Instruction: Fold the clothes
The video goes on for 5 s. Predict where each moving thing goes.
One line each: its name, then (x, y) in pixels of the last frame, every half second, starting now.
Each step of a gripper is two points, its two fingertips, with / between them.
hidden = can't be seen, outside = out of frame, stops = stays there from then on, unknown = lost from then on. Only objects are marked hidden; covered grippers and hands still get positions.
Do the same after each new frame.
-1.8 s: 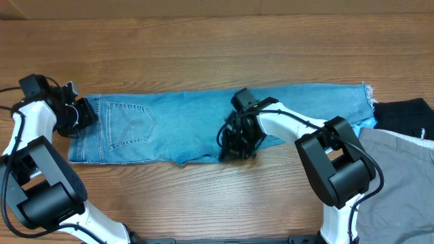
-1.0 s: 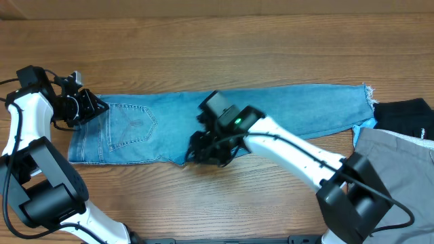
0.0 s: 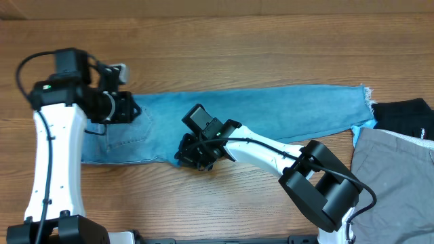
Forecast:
blue jeans: (203, 121) (202, 122) (201, 122) (201, 122) (201, 125) (201, 136) (201, 138) (198, 134) (199, 124) (199, 122) (168, 126)
robot's left gripper: (134, 112)/(139, 111) (155, 130)/(162, 130) (167, 157)/(177, 156) (167, 170)/(178, 166) (169, 165)/(173, 164) (171, 184)/(171, 184) (148, 163)/(158, 160) (116, 145)/(116, 145) (96, 108)/(99, 107) (115, 114)/(115, 114) (86, 121)/(86, 121)
robot's right gripper: (178, 164)/(179, 164) (229, 132)/(240, 139) (307, 122)/(310, 125) (307, 125)/(309, 127) (307, 125)/(309, 127) (307, 125)/(309, 127) (305, 124)/(309, 128) (305, 124)/(309, 128) (297, 116)/(306, 124) (337, 106)/(348, 118) (333, 108)/(344, 121)

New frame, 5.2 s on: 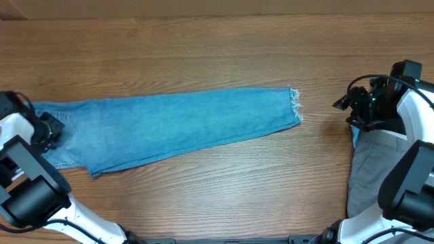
blue jeans: (137, 129) (153, 126) (169, 122) (185, 119) (168, 122) (161, 123) (160, 123) (160, 123) (157, 124) (222, 109) (222, 106)
robot's left gripper: (57, 136)/(58, 135) (76, 84)/(82, 79) (87, 79)/(95, 77) (87, 87)/(96, 84) (87, 87)/(96, 85) (87, 87)/(96, 85) (86, 88)/(98, 84) (74, 90)/(109, 80) (71, 95)/(107, 85) (30, 116)/(68, 96) (30, 116)/(68, 96)
robot's right gripper: (333, 106)/(346, 119) (290, 114)/(305, 121) (279, 115)/(280, 116) (328, 88)/(328, 89) (244, 102)/(244, 102) (207, 121)/(222, 121) (237, 104)/(252, 107) (279, 97)/(298, 103) (256, 117)/(258, 118) (320, 95)/(320, 95) (279, 86)/(280, 86)

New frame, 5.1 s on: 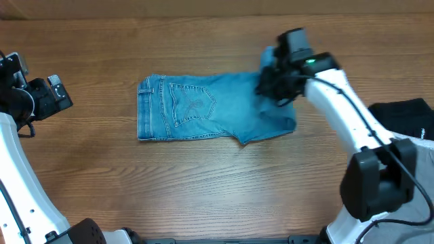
blue jeans: (218, 106) (211, 107) (206, 108) (206, 108) (206, 108) (206, 108) (199, 111) (182, 118) (181, 114) (183, 119) (183, 119)
robot's left gripper: (30, 117)/(68, 96) (29, 117)/(68, 96) (29, 117)/(68, 96) (23, 108)/(63, 88) (59, 106)/(91, 85) (122, 125)/(140, 110) (145, 111)/(153, 106) (114, 109)/(115, 108) (171, 90)/(173, 90) (191, 117)/(209, 117) (178, 91)/(178, 91)
robot's right gripper: (262, 90)/(263, 90) (210, 107)/(223, 109) (229, 106)/(229, 106) (206, 124)/(210, 125) (240, 94)/(246, 96) (264, 102)/(272, 104) (265, 102)/(273, 105) (265, 104)/(273, 106) (265, 104)/(274, 106) (264, 106)/(276, 109) (226, 94)/(236, 95)

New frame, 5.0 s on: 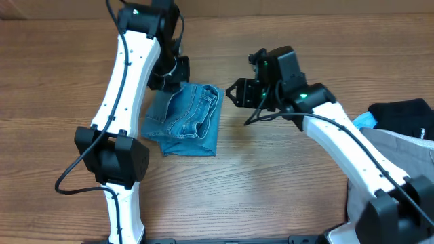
blue jeans: (183, 119) (184, 119) (184, 119) (186, 118) (191, 115) (195, 113) (197, 112) (197, 112) (197, 112) (197, 111) (205, 113)
robot's left gripper: (178, 91)/(178, 91) (182, 133)/(182, 133) (179, 125)/(189, 123) (169, 96)/(189, 94) (163, 106)/(185, 104) (165, 128)/(184, 127) (167, 121)/(187, 119) (173, 119)/(194, 119) (172, 124)/(189, 124) (153, 124)/(173, 120) (151, 117)/(173, 113)
robot's right gripper: (226, 94)/(236, 95) (214, 126)/(217, 126) (217, 118)/(226, 121) (216, 100)/(224, 102) (216, 103)/(216, 103) (229, 101)/(233, 103) (232, 103)/(236, 106) (213, 113)/(220, 116) (225, 119)/(230, 121) (201, 134)/(204, 134) (221, 140)/(223, 141)

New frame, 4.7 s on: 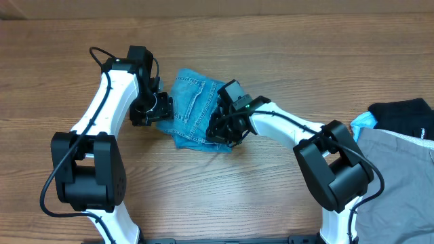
blue jeans: (197, 111) (210, 115) (212, 117) (164, 108) (82, 91) (93, 79) (107, 83) (107, 85) (102, 84) (86, 86) (84, 86)
robot's left gripper: (151, 123)/(172, 119) (156, 108)/(181, 103) (187, 112)/(191, 111) (167, 102)/(169, 100) (42, 102)/(42, 100) (74, 97)/(75, 95) (92, 104)/(93, 99) (50, 85)/(56, 80) (145, 85)/(145, 85) (112, 72)/(118, 70) (66, 62)/(66, 62)
robot's right gripper: (210, 139)/(212, 140) (224, 142)/(226, 143) (226, 143)/(228, 144) (251, 125)/(252, 125) (256, 124)/(258, 124) (256, 123)/(258, 124) (256, 124)/(258, 125) (255, 124)/(259, 124) (256, 124)/(259, 124) (257, 126)/(260, 127) (258, 127)/(262, 127)

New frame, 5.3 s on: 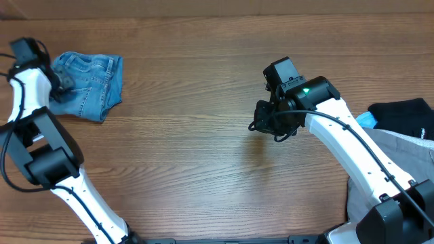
robot's left gripper: (60, 89)/(64, 86) (68, 74)/(72, 73) (110, 87)/(117, 85) (79, 74)/(100, 71) (72, 119)/(123, 118) (63, 126)/(116, 122) (66, 123)/(117, 119) stops
robot's right gripper: (259, 128)/(262, 129) (260, 130)/(263, 130) (260, 130)/(263, 131) (254, 88)/(260, 88) (274, 90)/(311, 83) (272, 101)/(309, 95) (282, 101)/(323, 98) (344, 86)/(391, 88) (323, 132)/(359, 133) (315, 141)/(348, 141) (312, 141)/(344, 141)

